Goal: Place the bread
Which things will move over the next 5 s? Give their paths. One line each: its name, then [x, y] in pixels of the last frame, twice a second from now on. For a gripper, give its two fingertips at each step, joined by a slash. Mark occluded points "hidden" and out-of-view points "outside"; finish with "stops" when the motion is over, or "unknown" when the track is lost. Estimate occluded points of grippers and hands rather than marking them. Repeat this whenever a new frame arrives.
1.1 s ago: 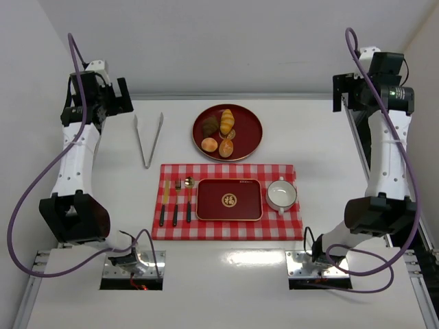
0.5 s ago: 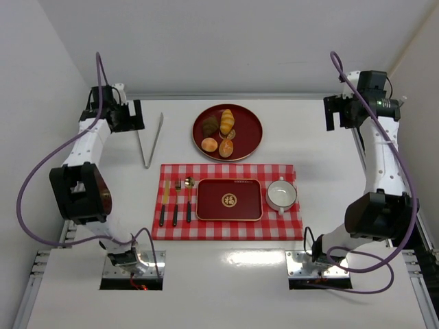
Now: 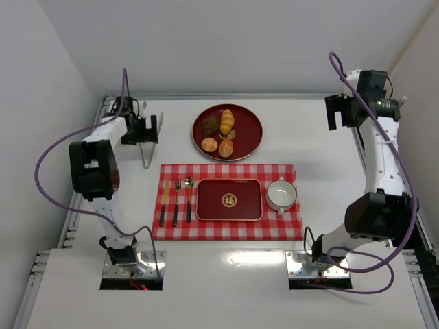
metal tongs: [148, 139] [148, 139] [148, 139] [148, 139] [151, 137] [161, 134] [171, 131] [181, 133] [188, 140] [192, 146] [192, 151]
left gripper: [142, 118]/[154, 116] [148, 117]/[160, 116] [145, 118]/[157, 116] [144, 120]/[154, 118] [149, 118]/[157, 116] [159, 114]/[167, 113] [169, 111]/[177, 111] [180, 113]/[188, 113] [190, 119]/[198, 121] [194, 125]/[202, 127] [195, 130]/[202, 132]

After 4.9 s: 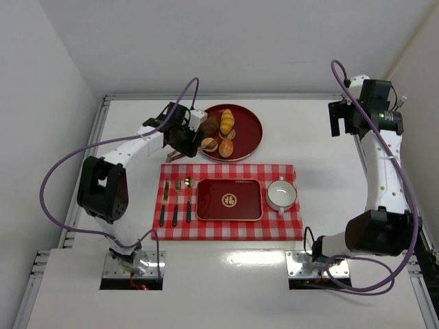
metal tongs: [192, 150] [193, 152] [192, 153] [189, 142] [200, 170] [199, 193] [201, 197] [204, 192] [199, 170] [170, 150] [145, 136]
round bread bun: [209, 145] [209, 145] [209, 145] [209, 131] [230, 164] [228, 194] [228, 197] stops
left gripper: [194, 129]/[202, 132] [195, 132]/[203, 134] [195, 134]/[202, 136] [190, 124]/[197, 126] [206, 152]/[212, 158] [211, 178]/[215, 184] [214, 183]/[218, 188] [216, 176]/[222, 185] [206, 154]/[213, 162] [171, 133]/[178, 135] [142, 117]/[150, 115]
right gripper: [335, 136]/[348, 133] [335, 136]/[348, 133] [335, 136]/[348, 133] [333, 131]/[346, 127] [330, 125]/[342, 121] stops

